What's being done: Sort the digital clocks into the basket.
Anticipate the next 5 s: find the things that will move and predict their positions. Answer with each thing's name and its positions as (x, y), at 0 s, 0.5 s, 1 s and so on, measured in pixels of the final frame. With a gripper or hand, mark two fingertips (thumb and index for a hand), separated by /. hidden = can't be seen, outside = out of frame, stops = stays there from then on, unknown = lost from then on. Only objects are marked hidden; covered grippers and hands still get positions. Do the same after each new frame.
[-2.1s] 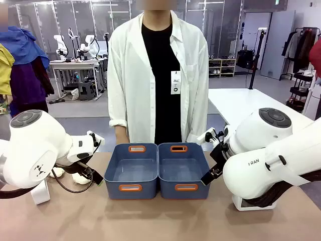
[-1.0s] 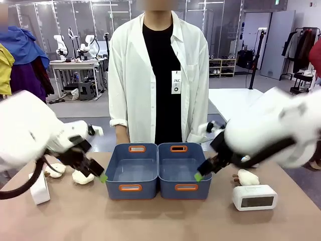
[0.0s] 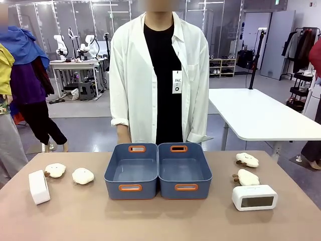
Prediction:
white digital clock: (39, 187) (39, 187) (39, 187) (39, 187) (39, 187) (39, 187) (39, 187) (39, 187) (38, 187) (33, 187) (28, 187)
white plush keychain: (247, 160) (247, 160) (247, 160) (229, 158) (207, 155) (184, 153) (182, 159) (181, 165) (180, 170) stops
hand on the left: (129, 149)/(125, 154) (129, 148)/(125, 154) (129, 148)/(125, 154) (129, 148)/(125, 153) (129, 147)/(125, 153) (129, 147)/(124, 152) (136, 147)/(131, 153) (142, 148)/(138, 153) (147, 148)/(143, 153) (146, 147)/(141, 152) (144, 146)/(139, 151)
hand on the right: outside outside (240, 147)/(252, 151) (222, 147)/(232, 152) (201, 147)/(206, 154) (179, 147)/(181, 156) (182, 143)/(186, 149) (186, 140)/(190, 143) (190, 138)/(195, 139) (195, 143)/(199, 146) (200, 148)/(204, 152)
robot's left gripper: outside outside outside outside (23, 146)/outside (38, 175)/(8, 186) (45, 178)/(17, 188) (48, 183)/(21, 192) (46, 189)/(23, 197) (43, 191)/(27, 196) (36, 187)/(19, 192)

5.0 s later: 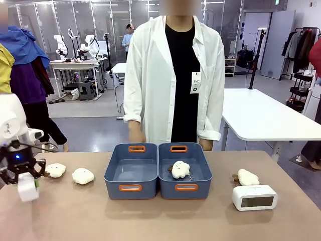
white digital clock: (28, 187) (14, 173) (5, 165) hidden hidden hidden hidden hidden hidden hidden (96, 146)
white plush keychain: (83, 176) (83, 176) (85, 174) (91, 169) (103, 165) (134, 167) (165, 170) (190, 172) (191, 171) stops
hand on the left: (144, 146)/(139, 151) (99, 146)/(82, 153) (78, 149)/(57, 158) (93, 156)/(78, 168) (111, 163)/(101, 176) (135, 167)/(133, 177) (160, 171)/(165, 177) (177, 173)/(188, 176) (165, 164)/(170, 168) (152, 155)/(152, 160) (142, 148)/(138, 153)
hand on the right: (200, 148)/(204, 152) (190, 148)/(194, 152) (184, 147)/(188, 152) (184, 146)/(187, 151) (184, 145)/(187, 150) (187, 145)/(191, 149) (191, 144)/(194, 148) (195, 143)/(197, 147) (197, 145)/(200, 149) (200, 146)/(202, 150) (201, 147)/(204, 151)
robot's left gripper: (36, 187)/(19, 192) (7, 168)/outside outside outside outside outside outside outside outside (56, 146)/(38, 148) (111, 146)/(96, 149)

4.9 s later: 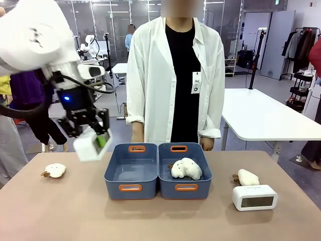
white digital clock: (93, 144) (109, 152) (124, 160) (126, 162) (125, 166) (126, 169) stops
hand on the left: (142, 148)/(138, 153) outside outside outside outside outside outside outside (129, 148)/(124, 153) (130, 148)/(125, 153) (132, 147)/(127, 153)
hand on the right: (202, 147)/(205, 151) (198, 148)/(201, 152) (193, 149)/(197, 153) (184, 149)/(188, 153) (184, 148)/(188, 153) (184, 148)/(188, 153) (184, 148)/(188, 153) (184, 148)/(188, 153) (184, 148)/(188, 153) (186, 148)/(190, 152) (188, 147)/(191, 151)
robot's left gripper: (104, 145)/(88, 147) (130, 159)/(117, 161) (134, 163)/(122, 163) (131, 161)/(119, 161) (132, 168)/(120, 168) (134, 168)/(118, 168) (136, 164)/(115, 164) (137, 165)/(116, 165) (136, 140)/(114, 147) (78, 122)/(68, 145) outside

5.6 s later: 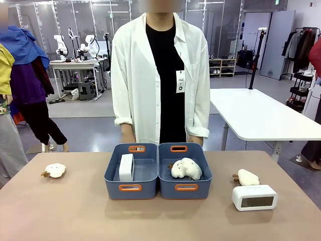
white plush keychain: (247, 178) (247, 178) (247, 178) (244, 176) (223, 159) (192, 136) (176, 170) (175, 171) stops
hand on the left: (134, 147)/(129, 153) (135, 148)/(130, 154) (134, 148)/(130, 153) (134, 147)/(130, 153) (133, 147)/(128, 153) (128, 146)/(124, 152) (126, 144)/(123, 150) (136, 145)/(132, 151) (146, 146)/(141, 151) stops
hand on the right: (190, 146)/(194, 150) (206, 135)/(207, 142) (232, 157)/(247, 165) (234, 172)/(257, 179) (215, 156)/(224, 165) (184, 131)/(192, 141) (171, 163)/(176, 174) (187, 153)/(191, 161) (203, 144)/(206, 148) (205, 144)/(208, 148) (203, 146)/(207, 150)
robot's right gripper: outside outside (303, 197)/(292, 182) outside outside outside outside outside outside outside (272, 165)/(286, 186)

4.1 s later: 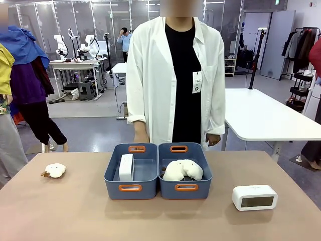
white digital clock: (255, 197) (255, 197) (255, 197) (255, 197) (255, 197) (255, 197) (256, 192) (247, 165) (214, 140) (215, 141) (308, 148)
white plush keychain: (55, 171) (55, 171) (55, 171) (55, 171) (55, 171) (55, 171) (55, 171) (62, 168) (86, 155) (148, 138) (188, 142)
hand on the left: (148, 146)/(143, 152) (147, 146)/(141, 152) (145, 146)/(140, 152) (140, 147)/(135, 152) (129, 146)/(124, 153) (111, 145)/(102, 153) (67, 155)/(53, 162) (76, 164)/(60, 169) (88, 150)/(79, 160) (148, 129)/(144, 147) (183, 135)/(189, 147)
hand on the right: (206, 142)/(209, 146) (205, 144)/(208, 148) (203, 147)/(206, 151) (202, 149)/(206, 153) outside outside outside (181, 146)/(185, 151) (183, 146)/(186, 151) outside (194, 145)/(197, 149)
robot's right gripper: outside (316, 160)/outside (268, 168)/(281, 189) (260, 179)/(272, 199) (251, 186)/(262, 206) (251, 198)/(259, 212) (255, 202)/(256, 205) (259, 158)/(264, 169) (201, 146)/(205, 155) (213, 135)/(216, 145) outside

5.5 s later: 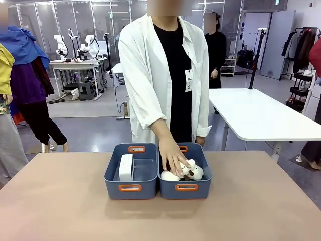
white digital clock: hidden hidden (293, 157) (249, 154) (209, 151) (193, 148) (176, 146) (158, 151) (150, 156) (145, 157) (139, 158)
hand on the left: (165, 170)/(181, 176) (147, 154)/(150, 158) (133, 142)/(127, 145) (137, 144)/(131, 148) (140, 145)/(134, 150) (141, 144)/(134, 150) (142, 143)/(134, 150) (121, 145)/(115, 153) (118, 146)/(112, 154) (123, 146)/(118, 153) (129, 147)/(125, 153)
hand on the right: (196, 144)/(199, 148) (200, 147)/(203, 151) (203, 149)/(207, 153) outside outside outside outside outside outside outside outside
robot's right gripper: outside outside (293, 157)/(299, 169) (227, 151)/(232, 162) (208, 153)/(211, 163) (206, 153)/(209, 164) (175, 148)/(168, 154) (158, 153)/(147, 156) (151, 158)/(140, 159) (140, 156)/(129, 156) (144, 159)/(127, 157)

